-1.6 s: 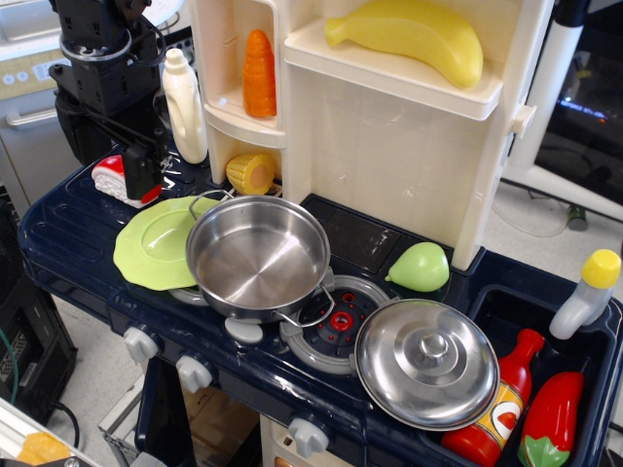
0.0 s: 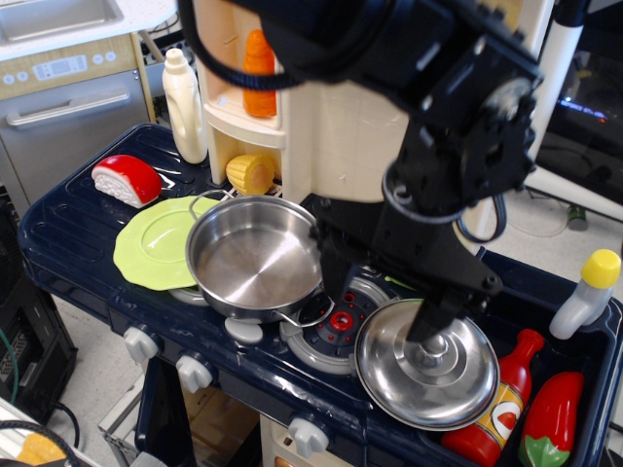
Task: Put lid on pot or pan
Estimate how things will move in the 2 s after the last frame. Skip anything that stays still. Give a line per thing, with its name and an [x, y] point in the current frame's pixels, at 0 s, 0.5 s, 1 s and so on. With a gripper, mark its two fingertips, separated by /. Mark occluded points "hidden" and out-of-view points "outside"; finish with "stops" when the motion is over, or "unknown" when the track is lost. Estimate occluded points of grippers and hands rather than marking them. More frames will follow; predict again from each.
steel lid with knob: [426, 364] [419, 359] [413, 354] [399, 334] [381, 304]
steel pot: [258, 258] [258, 258] [258, 258] [254, 253] [247, 244]
black robot gripper: [334, 302]/[416, 341] [361, 319]/[421, 345] [387, 336]/[426, 350] [389, 323]/[419, 333] [373, 290]/[403, 301]

